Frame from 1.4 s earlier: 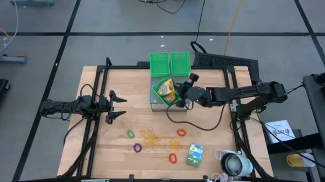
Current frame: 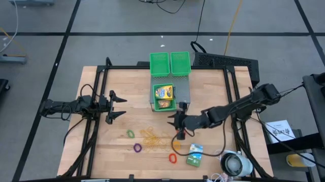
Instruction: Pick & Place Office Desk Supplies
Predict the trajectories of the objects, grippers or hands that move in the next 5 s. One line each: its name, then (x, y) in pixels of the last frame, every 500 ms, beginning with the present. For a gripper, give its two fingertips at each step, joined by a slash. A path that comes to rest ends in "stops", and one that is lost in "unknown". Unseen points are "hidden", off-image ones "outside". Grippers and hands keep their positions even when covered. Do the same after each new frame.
green plastic basket: (164, 97) (164, 97) (164, 96) (165, 96) (165, 96) (165, 95) (166, 93) (168, 91) (169, 89) stops
yellow crayon box: (164, 93) (164, 92) (163, 92) (163, 92) (163, 92) (163, 91) (165, 89) (166, 87) stops
small orange crayon box: (164, 103) (164, 103) (165, 102) (166, 102) (166, 102) (166, 101) (168, 98) (170, 96) (172, 94) stops
robot's right gripper: (168, 121)/(168, 117) (173, 111)/(174, 109) (176, 106)/(177, 103) (175, 103)/(176, 101) (156, 124)/(157, 122) (161, 112)/(162, 112) (161, 113)/(161, 113) (164, 107)/(164, 107) (172, 103)/(172, 103) (171, 106)/(171, 106) (156, 125)/(156, 125)

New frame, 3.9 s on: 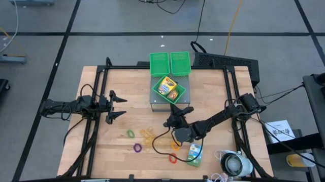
green plastic basket: (169, 89) (169, 89) (170, 89) (171, 87) (173, 84) stops
small orange crayon box: (172, 94) (173, 94) (173, 94) (175, 90) (178, 87) stops
robot's right gripper: (171, 104)/(171, 104) (171, 105)/(171, 105) (157, 122)/(157, 122) (169, 110)/(169, 110) (183, 95)/(183, 95) (184, 90)/(185, 88) (180, 107)/(180, 98) (192, 134)/(191, 125) (202, 149)/(201, 142) (201, 150)/(199, 144) (200, 152)/(198, 148)

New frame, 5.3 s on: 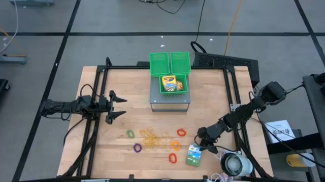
green and blue box: (194, 155) (192, 157) (183, 138) (176, 118) (174, 91) (179, 85) (178, 84) (178, 83) (178, 82) (179, 82) (180, 81)
robot's right gripper: (199, 152)/(198, 150) (194, 150)/(194, 150) (187, 135)/(187, 135) (181, 111)/(181, 111) (181, 83)/(181, 83) (184, 75)/(184, 75) (184, 75)/(184, 75) (183, 74)/(183, 74) (182, 74)/(182, 73) (179, 76)/(180, 73) (178, 77)/(180, 74)

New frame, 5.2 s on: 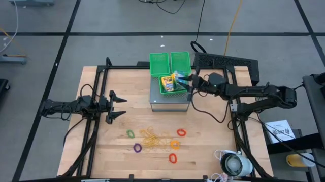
red hair tie: (181, 132) (181, 132) (181, 132) (181, 132) (181, 132) (181, 132) (181, 132) (181, 132) (181, 132) (180, 126) (180, 115)
robot's right gripper: (177, 81)/(178, 77) (178, 82)/(179, 79) (172, 81)/(173, 78) (172, 82)/(173, 79) (187, 92)/(187, 89) (192, 123)/(191, 119) (185, 130)/(184, 122) (182, 136)/(181, 129) (181, 133)/(181, 127) (181, 130)/(181, 129) (181, 120)/(181, 119)

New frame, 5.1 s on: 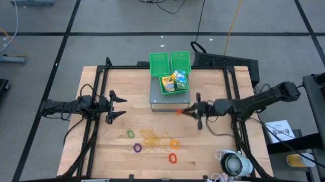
red hair tie: (180, 112) (179, 84) (178, 61) (178, 62) (178, 65) stops
robot's left gripper: (127, 101)/(126, 112) (127, 101)/(126, 112) (127, 101)/(126, 112) (127, 101)/(126, 112) (127, 101)/(126, 112) (127, 101)/(126, 112) (127, 100)/(125, 111) (125, 98)/(123, 108) (127, 100)/(124, 109) (126, 120)/(129, 127) (123, 125)/(128, 132)
robot's right gripper: (182, 111)/(182, 110) (181, 70)/(181, 69) (179, 59)/(179, 58) (179, 59)/(181, 56) (181, 60)/(184, 55) (199, 75)/(200, 71) (197, 102)/(196, 100) (198, 111)/(198, 110) stops

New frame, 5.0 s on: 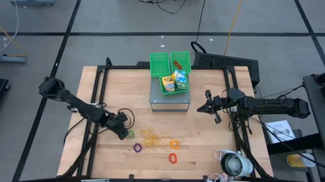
green hair tie: (131, 133) (132, 133) (133, 133) (136, 128) (141, 120) (146, 112) (162, 111) (180, 112) (183, 112) (183, 112) (182, 109)
robot's left gripper: (123, 125)/(128, 132) (127, 123)/(131, 131) (130, 122)/(133, 131) (132, 124)/(133, 127) (135, 120)/(135, 120) (145, 110)/(145, 111) (163, 109)/(163, 109) (181, 112)/(181, 112) (182, 112)/(182, 112) (182, 111)/(182, 112) (168, 97)/(169, 106)
robot's right gripper: (197, 110)/(197, 109) (197, 110)/(197, 109) (196, 108)/(196, 108) (196, 108)/(196, 108) (196, 108)/(196, 108) (197, 106)/(197, 106) (193, 108)/(193, 105) (186, 114)/(184, 105) (182, 114)/(181, 109) (181, 113)/(181, 112) (180, 109)/(180, 108)

